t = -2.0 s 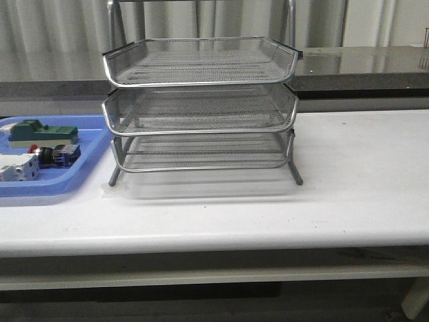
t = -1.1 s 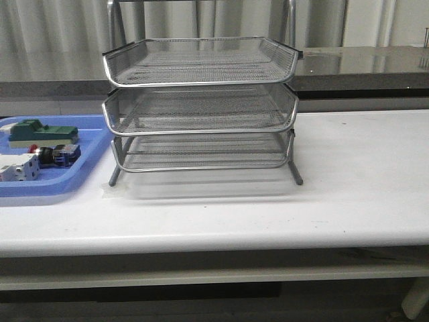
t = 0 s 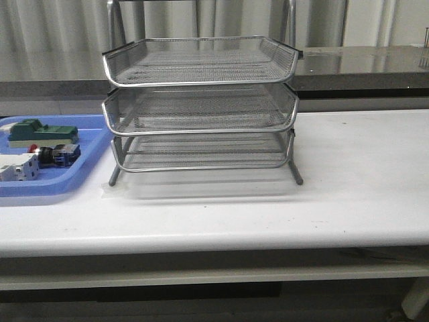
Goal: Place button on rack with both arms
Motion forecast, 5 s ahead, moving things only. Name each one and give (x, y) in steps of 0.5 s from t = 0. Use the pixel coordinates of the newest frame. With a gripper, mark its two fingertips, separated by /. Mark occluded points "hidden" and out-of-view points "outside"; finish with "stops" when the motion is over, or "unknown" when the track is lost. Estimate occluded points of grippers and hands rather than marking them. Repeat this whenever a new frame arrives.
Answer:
silver mesh tray: (200, 109) (200, 109) (200, 109) (200, 109) (200, 109) (200, 109) (200, 109) (199, 109) (196, 117) (196, 133) (197, 136)
robot's right gripper: outside outside (421, 43)/outside (348, 91)/(387, 122) (292, 94)/(319, 124) (267, 106)/(290, 134) (266, 116)/(281, 134) (270, 122)/(274, 127) (271, 146)/(276, 152) (290, 172)/(296, 179) (284, 170)/(313, 201)

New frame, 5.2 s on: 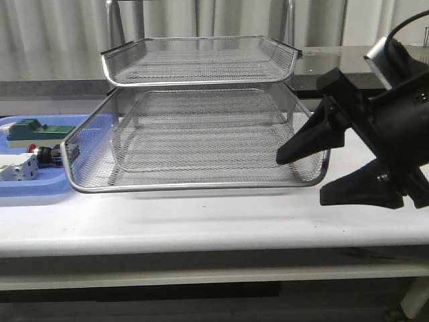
robot's right gripper: (282, 162)/(315, 197) (328, 110)/(369, 137) outside outside outside stops

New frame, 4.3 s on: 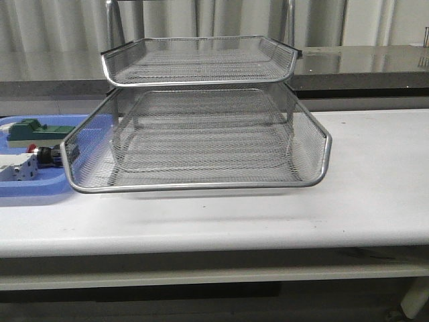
red push button switch: (54, 156) (54, 156) (54, 156) (54, 156) (54, 156) (54, 156) (54, 156) (54, 155) (53, 155) (51, 122) (41, 74)
robot's left gripper: outside outside outside outside (10, 73)/(31, 94) (31, 126)/(45, 145) (42, 141)/(55, 161) (51, 152)/(63, 171) (56, 154)/(61, 163) (53, 128)/(58, 135) (41, 70)/(52, 75)

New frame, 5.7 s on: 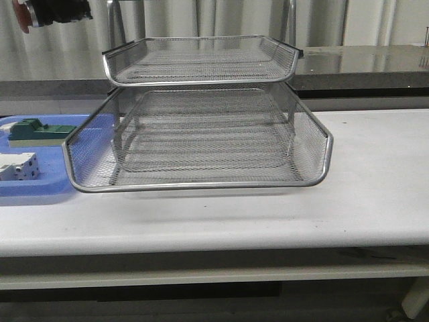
red push button switch: (52, 11) (129, 65) (192, 112) (194, 132) (194, 146) stops
robot's left gripper: (52, 6)/(64, 12) (141, 40)/(151, 46) (199, 114)/(210, 122) (199, 120)/(213, 132) (189, 122)/(211, 139) (120, 13)/(147, 20) outside outside outside outside outside

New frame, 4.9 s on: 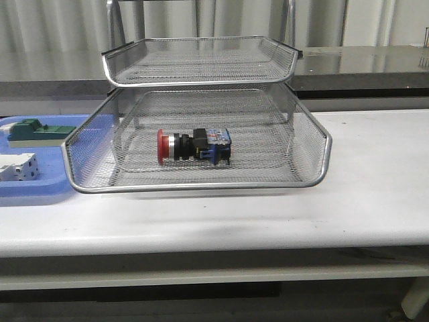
red push button switch: (194, 146) (194, 146) (194, 146) (194, 146) (194, 146) (194, 146) (196, 136) (198, 120) (198, 108) stops
silver mesh tray: (197, 138) (197, 138) (197, 138) (197, 138) (197, 138) (197, 138) (198, 130) (199, 118) (200, 109) stops
robot's right gripper: outside outside outside outside (299, 182)/(299, 182) (232, 236)/(232, 236) (226, 203)/(226, 203) (227, 167)/(227, 167) (232, 154)/(232, 154) (247, 130)/(247, 130) (381, 65)/(381, 65)

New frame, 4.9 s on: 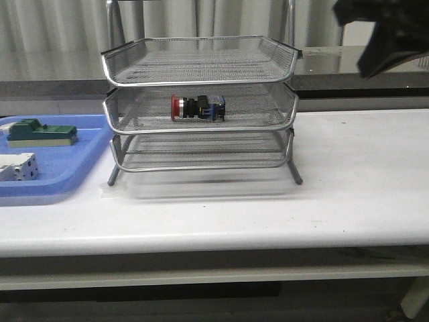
robot's right gripper: (363, 72)/(363, 72) outside outside outside outside outside outside stops

